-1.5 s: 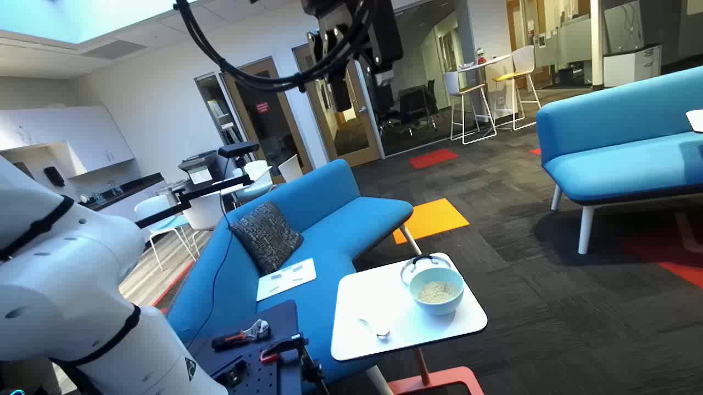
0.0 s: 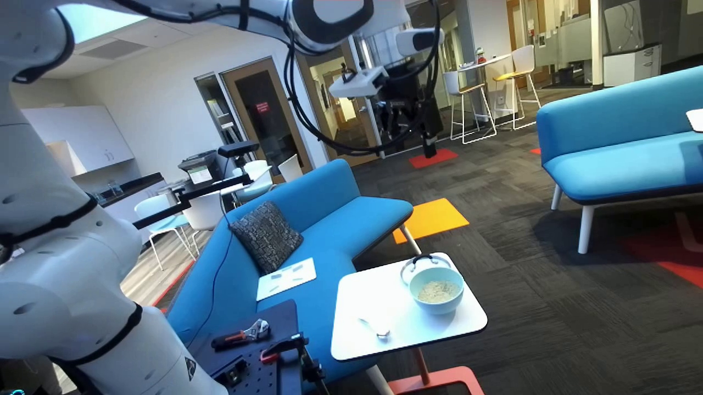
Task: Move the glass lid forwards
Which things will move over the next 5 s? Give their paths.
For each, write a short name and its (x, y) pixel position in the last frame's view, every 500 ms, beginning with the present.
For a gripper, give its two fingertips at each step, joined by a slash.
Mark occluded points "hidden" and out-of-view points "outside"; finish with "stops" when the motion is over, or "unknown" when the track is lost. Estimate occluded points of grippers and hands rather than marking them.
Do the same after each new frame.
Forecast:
gripper: (432, 155)/(402, 150) (431, 176)/(410, 168) (432, 185)/(415, 175) (410, 224)/(400, 210) (410, 239)/(401, 222) (411, 244)/(401, 227) (409, 251)/(399, 235) (417, 257)/(408, 241) (428, 260)/(420, 246) (430, 260)/(427, 255) (430, 260)/(429, 258)

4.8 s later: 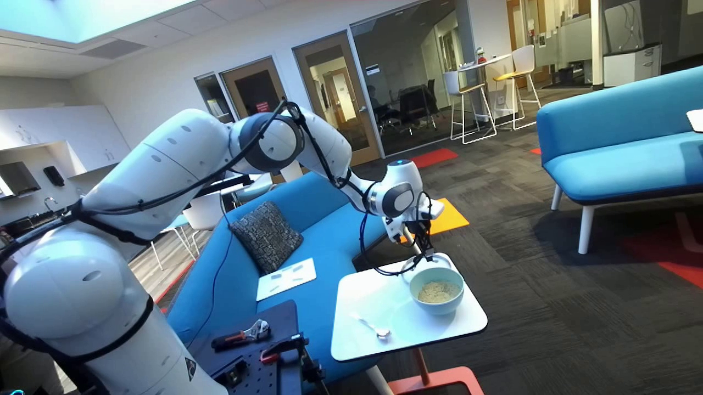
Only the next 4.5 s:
glass lid: (427, 271) (418, 272) (409, 273) (399, 275) (385, 279) (377, 283) (376, 288) stops
gripper: (431, 260)/(429, 257) (425, 261)/(424, 259) (417, 262)/(416, 260) (402, 266)/(401, 263) (384, 271)/(383, 269) (382, 273)/(381, 270) (381, 278)/(380, 275) stops

